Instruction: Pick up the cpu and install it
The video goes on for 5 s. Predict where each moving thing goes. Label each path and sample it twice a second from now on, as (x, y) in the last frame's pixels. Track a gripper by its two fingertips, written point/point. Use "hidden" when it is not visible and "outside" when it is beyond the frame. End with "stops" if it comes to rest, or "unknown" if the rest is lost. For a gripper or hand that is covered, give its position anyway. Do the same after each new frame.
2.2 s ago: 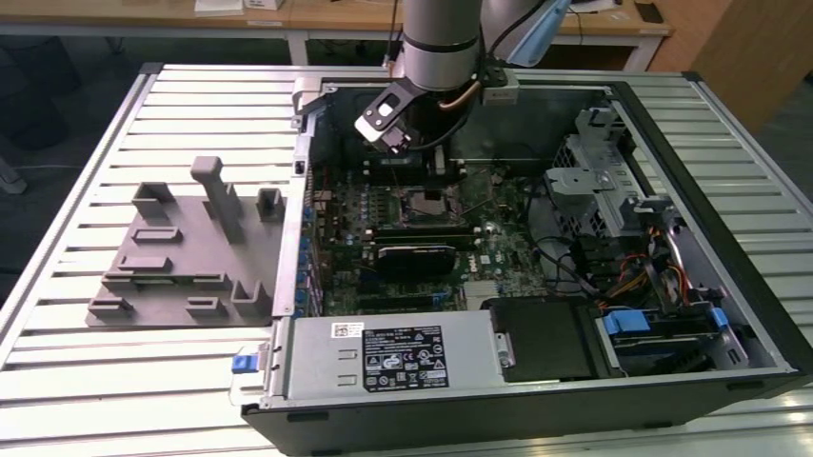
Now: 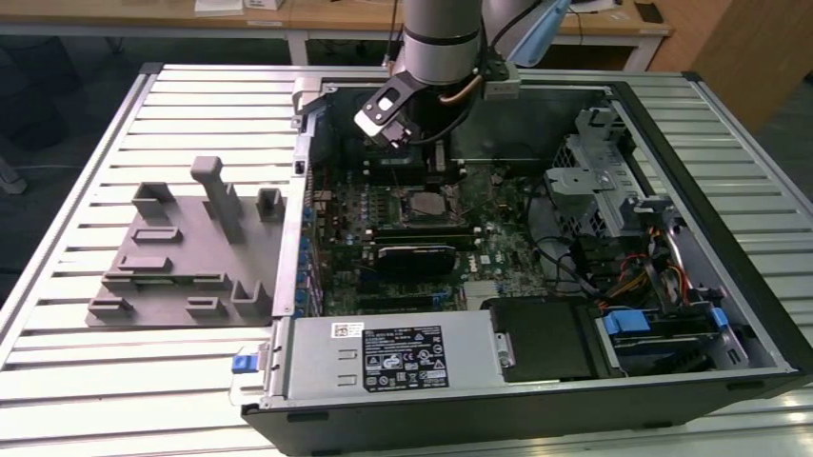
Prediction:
gripper: (431, 195)/(431, 195) (432, 190)/(432, 190) (433, 185)/(433, 184) (433, 183)/(433, 183) (433, 182)/(433, 182) (433, 182)/(433, 181) (433, 181)/(433, 181) (434, 178)/(434, 178) (434, 175)/(434, 175) stops

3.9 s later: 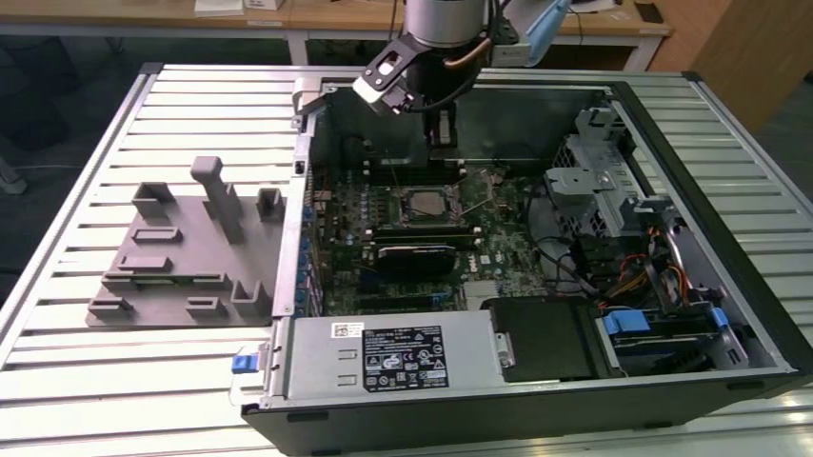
gripper: (434, 176)/(434, 175) (435, 172)/(435, 172) (435, 170)/(435, 170) (435, 170)/(435, 170) (437, 170)/(437, 170) (440, 170)/(440, 170) (443, 170)/(443, 170) (447, 170)/(447, 170) (450, 170)/(450, 170) (453, 170)/(453, 170) (457, 170)/(457, 170)

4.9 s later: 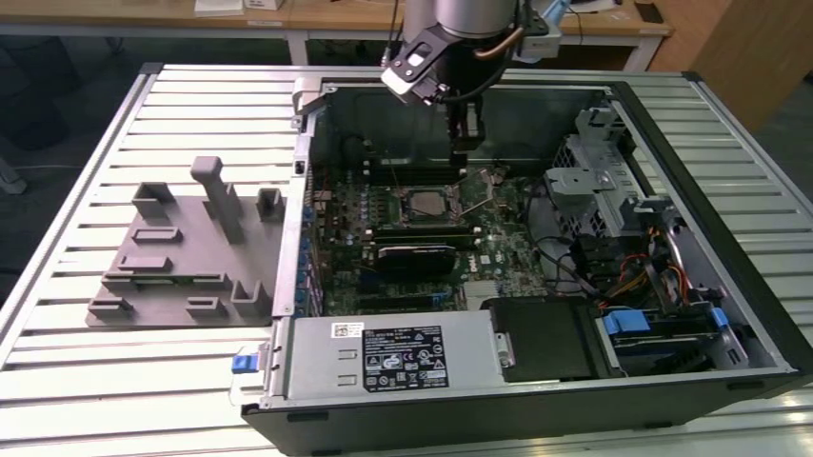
gripper: (456, 170)/(456, 170) (461, 170)/(461, 170) (467, 170)/(467, 170) (472, 170)/(472, 170) (476, 172)/(476, 171) (479, 173)/(479, 172) (483, 174)/(483, 173) (487, 175)/(486, 174) (492, 176)/(492, 176) (499, 178)/(499, 177) (502, 181)/(502, 180)

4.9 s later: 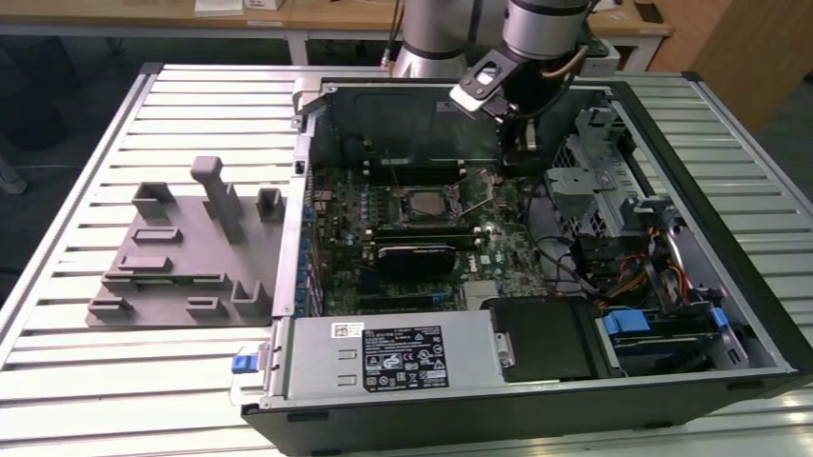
metal CPU socket retention plate: (475, 192) (475, 192) (475, 192) (475, 192) (475, 192) (474, 191) (472, 190) (468, 189) (464, 189) (460, 188) (456, 188)
gripper: (502, 180)/(502, 180) (502, 184)/(502, 183) (502, 188)/(502, 188) (501, 190)/(501, 190) (501, 190)/(500, 190) (496, 190)/(496, 190) (490, 190)/(490, 190) (484, 191)/(484, 190) (478, 191)/(478, 190) (473, 191)/(473, 190) (468, 191)/(468, 190)

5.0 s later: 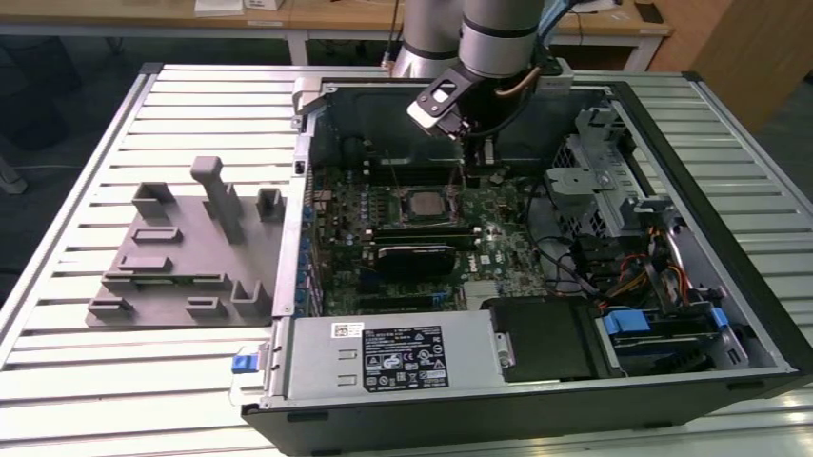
metal CPU socket retention plate: (456, 188) (453, 188) (451, 188) (448, 188) (444, 189) (439, 192) (434, 195) (430, 200) stops
gripper: (468, 191)/(468, 190) (464, 191)/(464, 190) (459, 191)/(459, 191) (459, 191)/(459, 191) (454, 193)/(454, 192) (446, 195)/(446, 195) (437, 197)/(437, 196) (430, 198)/(430, 198) stops

